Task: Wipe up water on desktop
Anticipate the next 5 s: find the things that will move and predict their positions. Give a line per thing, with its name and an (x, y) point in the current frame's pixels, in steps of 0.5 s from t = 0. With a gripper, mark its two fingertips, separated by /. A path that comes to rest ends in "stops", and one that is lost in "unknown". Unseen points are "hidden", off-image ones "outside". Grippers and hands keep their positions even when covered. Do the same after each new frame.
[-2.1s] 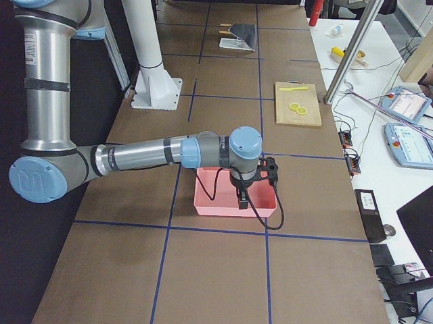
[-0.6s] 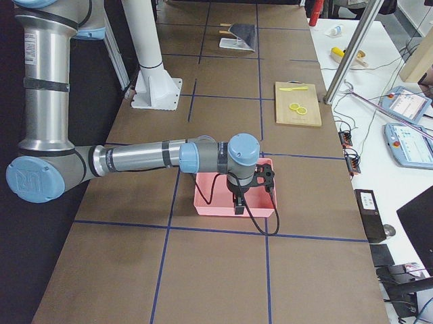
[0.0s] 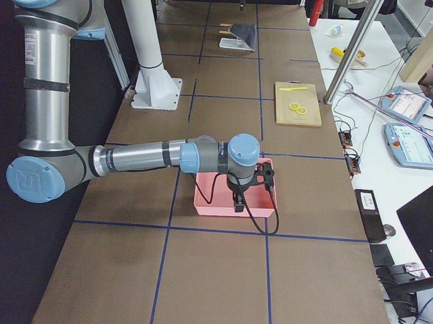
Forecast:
grey cloth: (245, 35) (245, 35) (245, 35) (246, 35) (249, 33) (252, 32) (250, 50) (247, 66) (241, 75) (236, 85) (233, 87)
robot's left gripper: (243, 10)/(241, 14) (244, 22)/(242, 27) (244, 26)/(243, 30) (244, 29)/(244, 29) (245, 28)/(245, 28) (251, 26)/(251, 26) (250, 41)/(250, 41) (247, 61)/(247, 61) (242, 74)/(242, 74) (235, 80)/(235, 80) (231, 81)/(231, 81)
robot's right gripper: (235, 184)/(237, 207) (234, 182)/(236, 205) (233, 181)/(236, 204) (233, 181)/(235, 203) (233, 180)/(235, 203) (234, 165)/(238, 186) (240, 138)/(245, 157) (239, 104)/(245, 121) (231, 82)/(237, 97) (223, 77)/(230, 90) (222, 75)/(229, 86)

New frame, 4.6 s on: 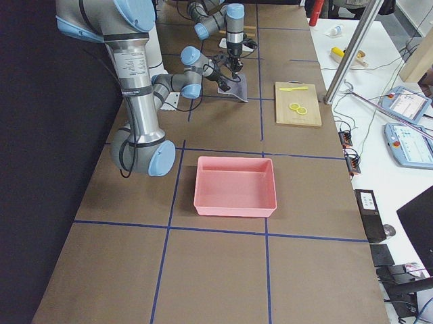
grey cloth: (235, 87) (233, 87) (231, 88) (231, 89) (230, 93) (221, 111) (219, 113) (217, 113) (218, 120) (219, 126) (221, 120)
robot's left gripper: (234, 80)/(234, 81) (231, 81)/(231, 81) (230, 79)/(230, 79) (230, 79)/(230, 79) (234, 67)/(239, 69) (244, 52)/(250, 55) (251, 40)/(255, 45) (255, 25)/(255, 32) (258, 12)/(255, 20) (259, 6)/(256, 14) (259, 4)/(256, 13)
robot's right gripper: (222, 76)/(229, 89) (221, 76)/(228, 86) (221, 79)/(227, 87) (226, 86)/(226, 87) (225, 89)/(226, 90) (216, 107)/(217, 107) (207, 123)/(207, 124) (214, 108)/(214, 109) (217, 111)/(217, 112) (214, 135)/(214, 135) (220, 116)/(220, 116)

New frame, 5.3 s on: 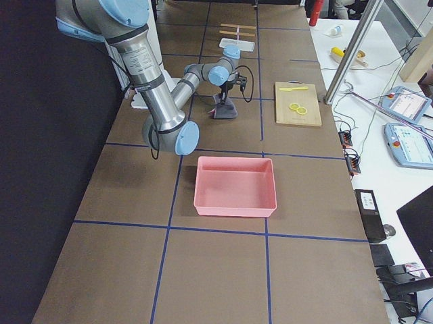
grey cloth: (224, 109) (225, 119) (226, 129) (226, 128) (228, 114) (229, 100) (233, 111) (235, 131) (234, 172) (233, 187) (233, 196)
robot's right gripper: (222, 103)/(222, 104) (226, 99)/(226, 99) (225, 117)/(225, 118) (219, 134)/(219, 135) (221, 118)/(221, 118) (225, 95)/(225, 96) (233, 93)/(232, 94) (230, 124)/(229, 125) (228, 165)/(228, 166) (230, 175)/(230, 179) (234, 165)/(233, 182)

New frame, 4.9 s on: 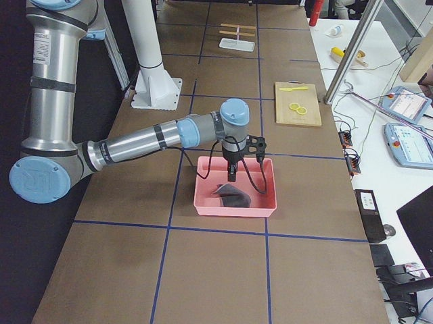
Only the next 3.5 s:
robot's left gripper: (253, 1)/(250, 9) outside/(244, 0) outside outside stops
robot's right gripper: (233, 166)/(232, 181) (233, 182)/(233, 204) (229, 202)/(231, 226) (229, 204)/(230, 228) (229, 205)/(230, 229) (230, 204)/(231, 228) (232, 199)/(234, 222) (235, 196)/(238, 219)

